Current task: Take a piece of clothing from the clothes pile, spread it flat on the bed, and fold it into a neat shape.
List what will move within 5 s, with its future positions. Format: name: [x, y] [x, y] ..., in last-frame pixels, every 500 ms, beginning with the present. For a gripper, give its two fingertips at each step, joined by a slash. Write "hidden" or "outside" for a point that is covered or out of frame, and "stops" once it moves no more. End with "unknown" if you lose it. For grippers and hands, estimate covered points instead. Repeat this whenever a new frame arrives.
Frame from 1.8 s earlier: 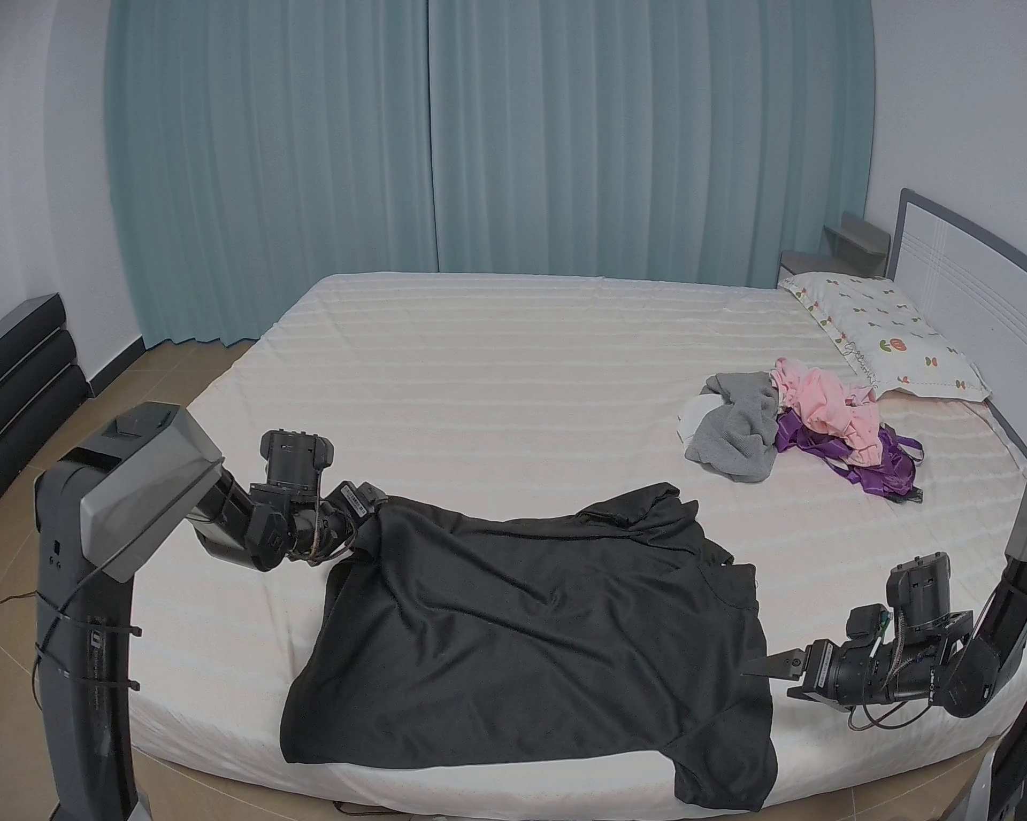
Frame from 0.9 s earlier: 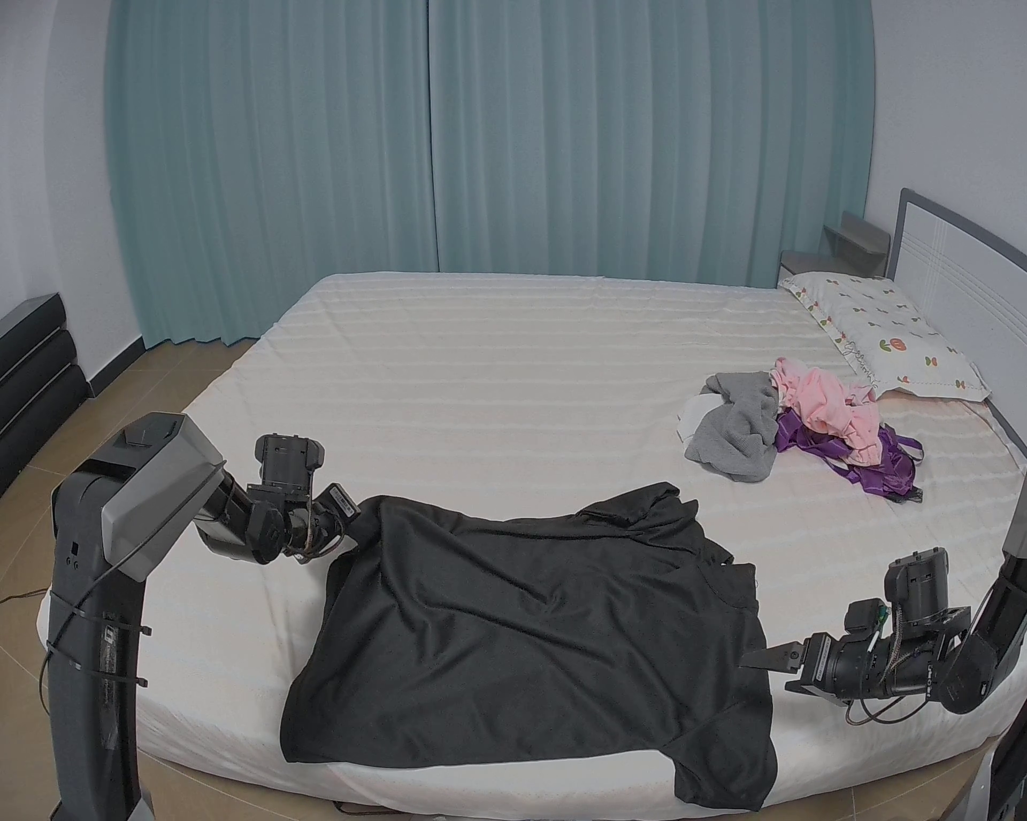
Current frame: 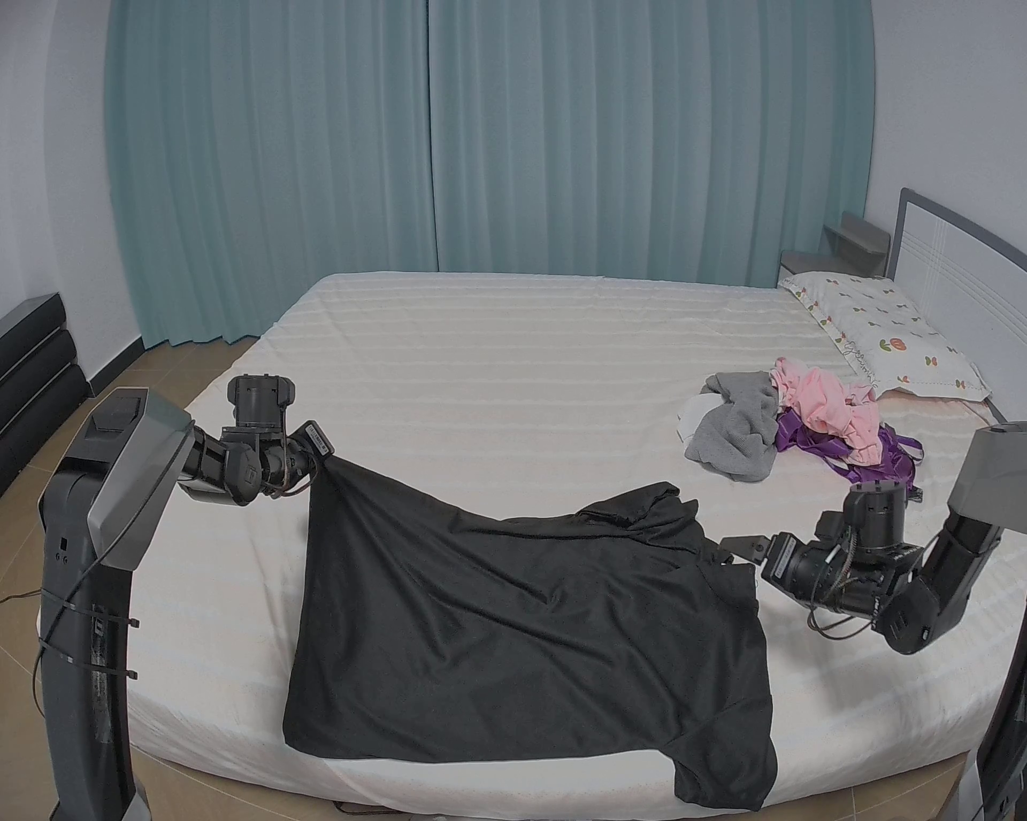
black T-shirt: [533, 630] [533, 630] [533, 631] [533, 622] [534, 598] [536, 599] [537, 606] [539, 613] [540, 608] [540, 603] [541, 597]
robot's left gripper: [313, 456]/[316, 454] [312, 457]/[315, 455] [310, 468]/[313, 466] [310, 458]/[313, 456] [308, 436]/[310, 434] [314, 443]/[317, 441] [321, 464]/[330, 457] [293, 482]/[339, 445] [280, 551]/[331, 508] [276, 642]/[330, 598] [278, 657]/[332, 612]
robot's right gripper: [723, 545]/[767, 576] [678, 494]/[725, 526] [670, 497]/[699, 515] [695, 468]/[698, 470] [716, 422]/[719, 424] [713, 423]/[716, 425] [690, 441]/[723, 463] [696, 467]/[739, 498] [718, 527]/[763, 559] [743, 617]/[787, 650] [747, 632]/[790, 664]

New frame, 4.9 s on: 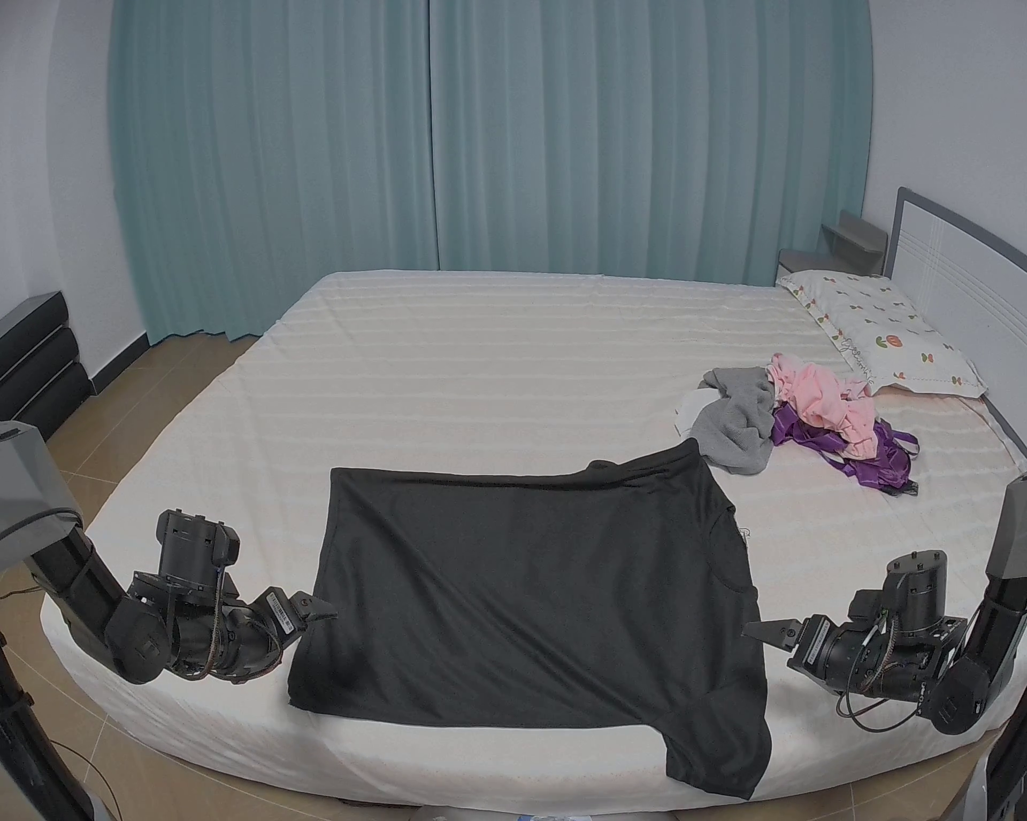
black T-shirt: [541, 600] [541, 584] [537, 579] [532, 582] [526, 585] [526, 585] [526, 585] [526, 585] [524, 587] [522, 588] [516, 588]
robot's left gripper: [278, 656]/[332, 611] [285, 660]/[337, 612] [291, 664]/[343, 616] [278, 684]/[332, 640] [275, 693]/[329, 652] [276, 687]/[328, 646] [277, 688]/[328, 647] [299, 671]/[302, 669] [278, 695]/[282, 693] [262, 689]/[265, 688] [251, 686]/[255, 685]
robot's right gripper: [747, 631]/[790, 662] [746, 636]/[789, 667] [745, 640]/[788, 670] [742, 646]/[786, 676] [740, 649]/[785, 679] [740, 650]/[785, 680] [740, 650]/[784, 680] [739, 651]/[784, 680] [737, 655]/[783, 684] [727, 654]/[772, 681] [711, 625]/[756, 655]

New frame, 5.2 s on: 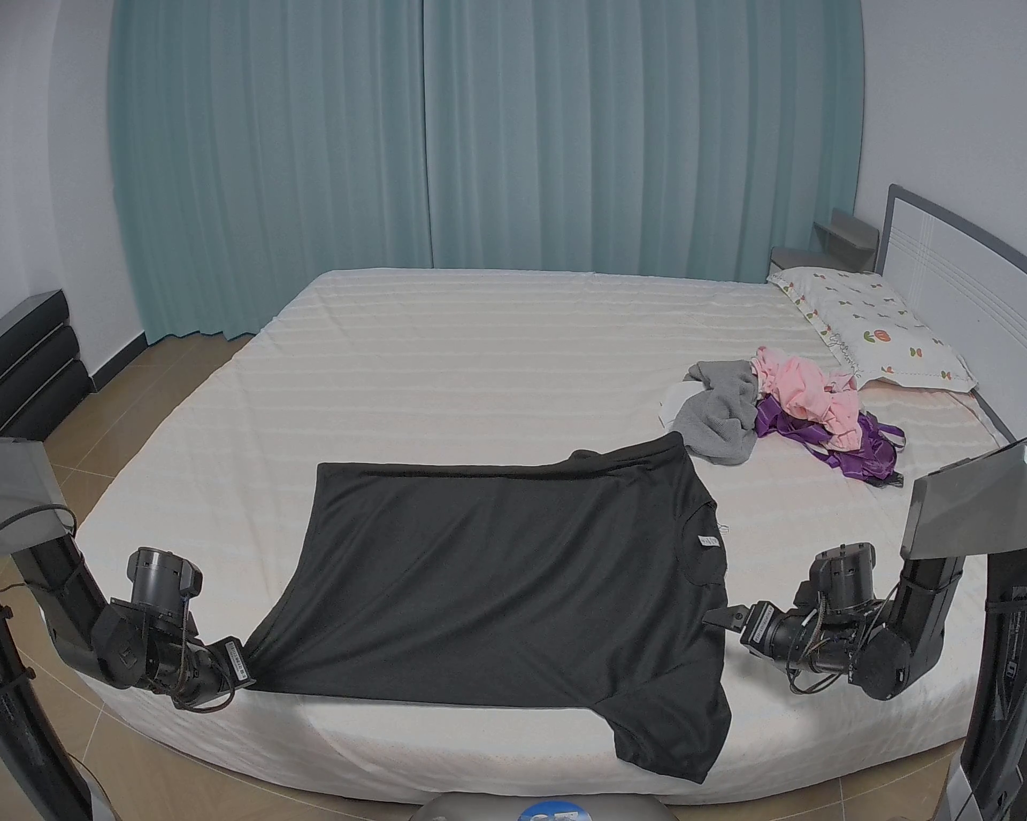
black T-shirt: [512, 587] [510, 587] [512, 582] [512, 580] [512, 580] [512, 580] [514, 584] [516, 588] [518, 595] [516, 609] [513, 614]
robot's left gripper: [239, 680]/[242, 679] [235, 682]/[239, 680] [236, 679]/[240, 678] [240, 681]/[243, 679] [240, 681]/[243, 679] [240, 681]/[244, 680] [241, 683]/[244, 681] [243, 688]/[247, 686] [244, 698]/[248, 697] [242, 717]/[246, 716] [247, 721]/[250, 721]
robot's right gripper: [708, 618]/[753, 649] [706, 614]/[720, 623] [707, 588]/[710, 590] [685, 573]/[726, 591] [688, 637]/[741, 654] [675, 695]/[731, 704] [664, 694]/[720, 702] [721, 710]/[724, 710] [757, 737]/[760, 737] [768, 768]/[771, 767] [740, 743]/[783, 742]

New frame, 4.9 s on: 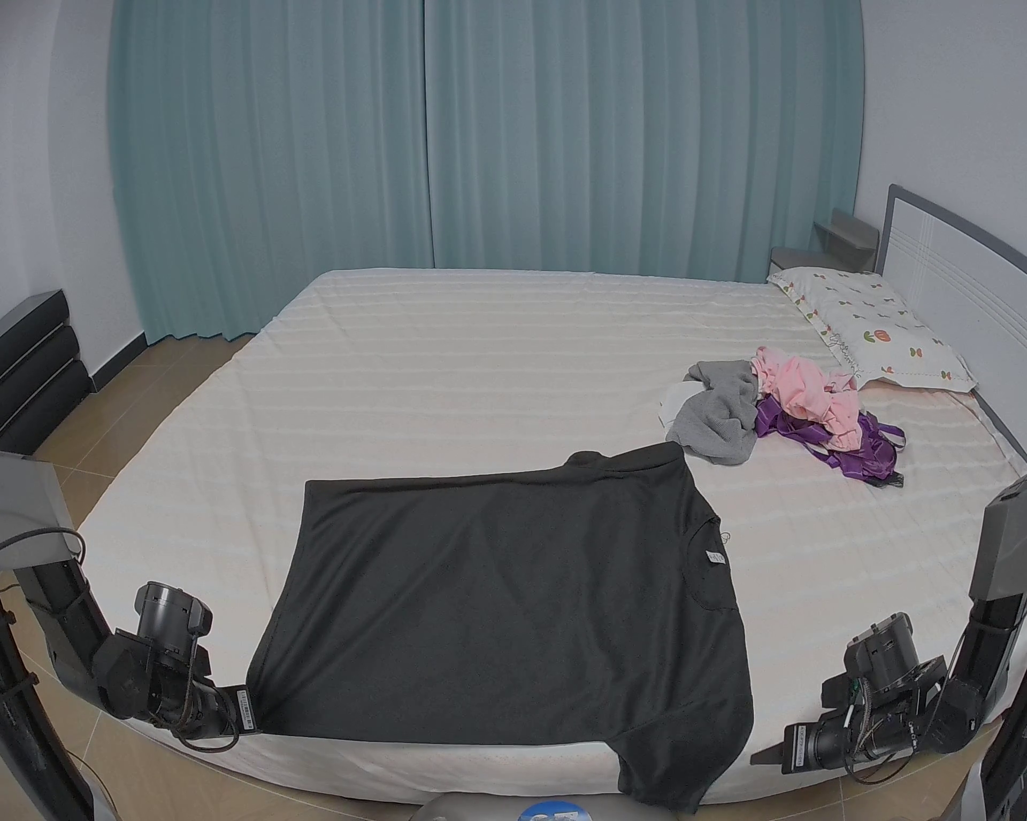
black T-shirt: [513, 614] [513, 614] [514, 615] [515, 616] [516, 617] [524, 617] [534, 617] [540, 626] [542, 642] [540, 651] [539, 653]
robot's left gripper: [246, 721]/[249, 721] [248, 720]/[251, 719] [247, 720]/[251, 720] [249, 720]/[252, 720] [229, 714]/[285, 701] [222, 691]/[285, 671] [224, 683]/[285, 658] [239, 684]/[300, 657] [250, 670]/[308, 635] [254, 653]/[311, 616] [271, 562]/[323, 520]
robot's right gripper: [755, 759]/[776, 758] [723, 695]/[777, 704] [744, 688]/[748, 689] [764, 698]/[769, 699] [737, 674]/[785, 695] [745, 666]/[788, 694] stops

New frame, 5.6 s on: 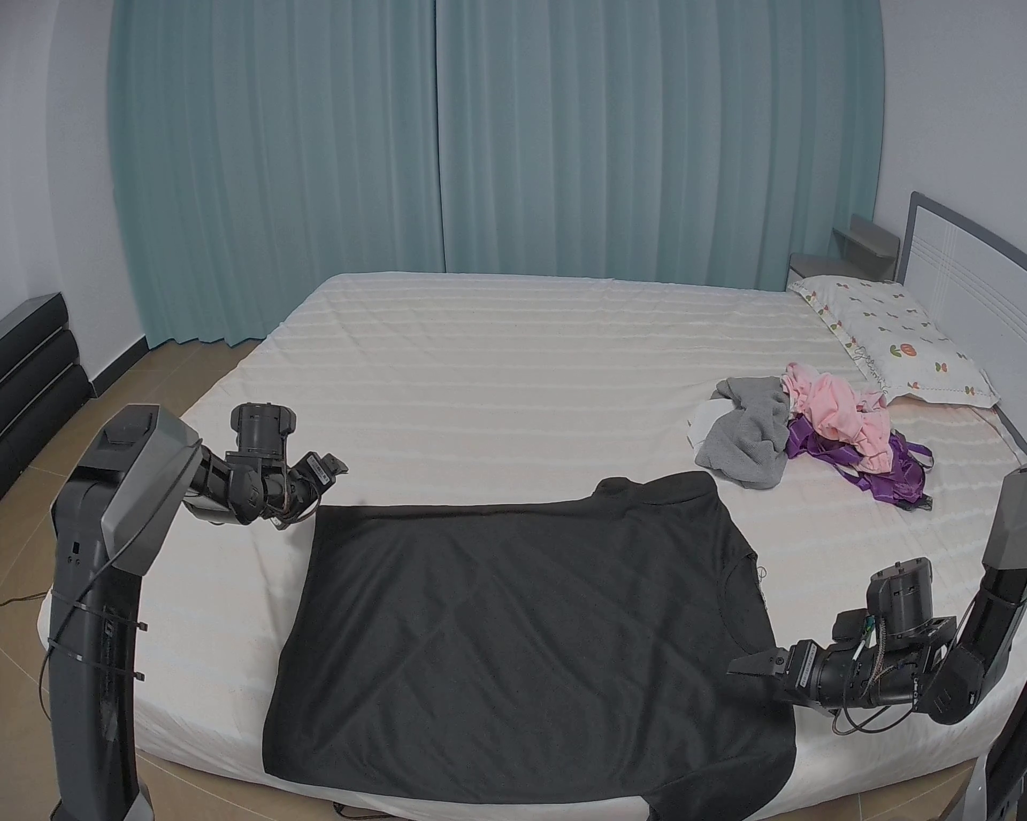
robot's left gripper: [299, 509]/[342, 469] [324, 505]/[330, 498] [318, 486]/[320, 484] [308, 476]/[309, 473] [308, 480]/[310, 477] [310, 483]/[311, 481] [310, 486]/[311, 484] [310, 487]/[311, 485] [310, 486]/[311, 483] [306, 465]/[308, 463] [308, 470]/[310, 468]
robot's right gripper: [732, 668]/[777, 695] [729, 652]/[773, 681] [704, 550]/[747, 586] [677, 460]/[720, 498] [672, 454]/[713, 489] [697, 497]/[701, 500] [706, 509]/[710, 512] [675, 464]/[718, 495] [695, 483]/[697, 485] [712, 453]/[714, 454] [698, 469]/[711, 479]

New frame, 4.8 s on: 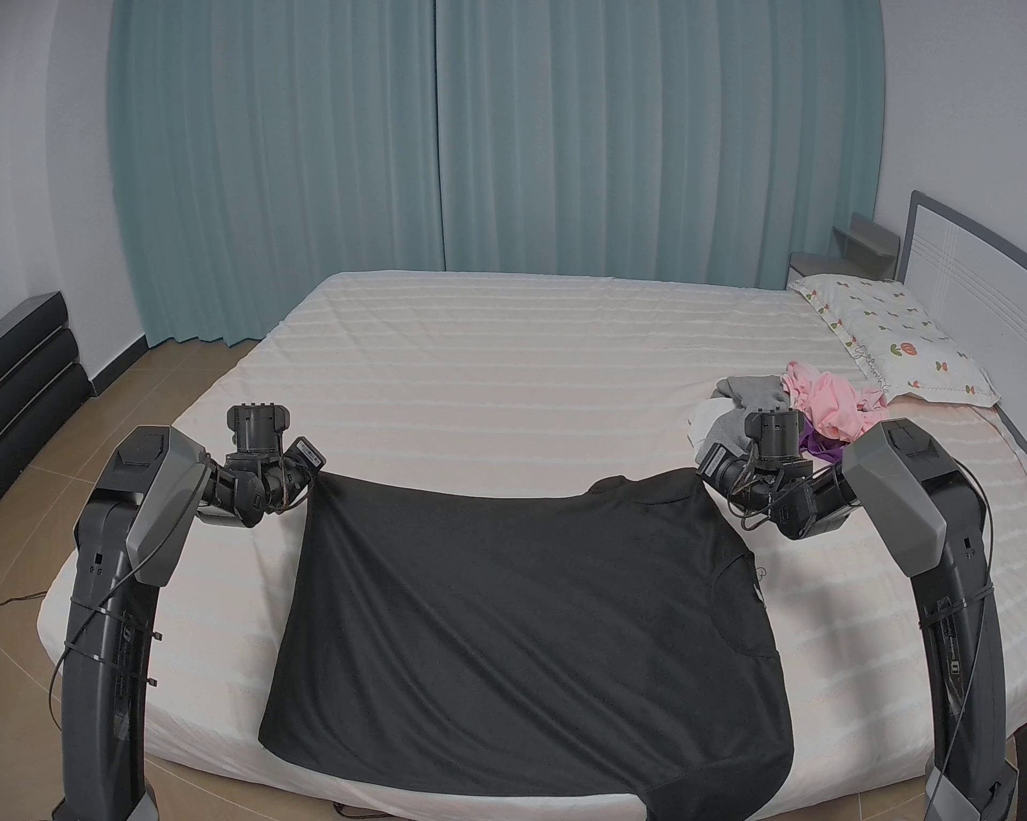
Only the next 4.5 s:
black T-shirt: [534, 641] [534, 643] [536, 629] [537, 615] [538, 610] [539, 620] [539, 625] [539, 625] [539, 621] [539, 609]
robot's left gripper: [307, 468]/[309, 466] [308, 473]/[310, 471] [308, 473]/[310, 471] [305, 458]/[307, 456] [313, 452]/[315, 450] [330, 464]/[333, 462] [312, 490]/[349, 460] [288, 501]/[331, 459] [266, 574]/[314, 527] [279, 657]/[327, 608]
robot's right gripper: [706, 470]/[708, 472] [678, 467]/[721, 497] [697, 481]/[699, 483] [717, 442]/[719, 444] [723, 415]/[725, 417] [713, 443]/[716, 445] [695, 445]/[734, 473] [717, 467]/[759, 504] [737, 534]/[782, 574] [749, 630]/[789, 669]

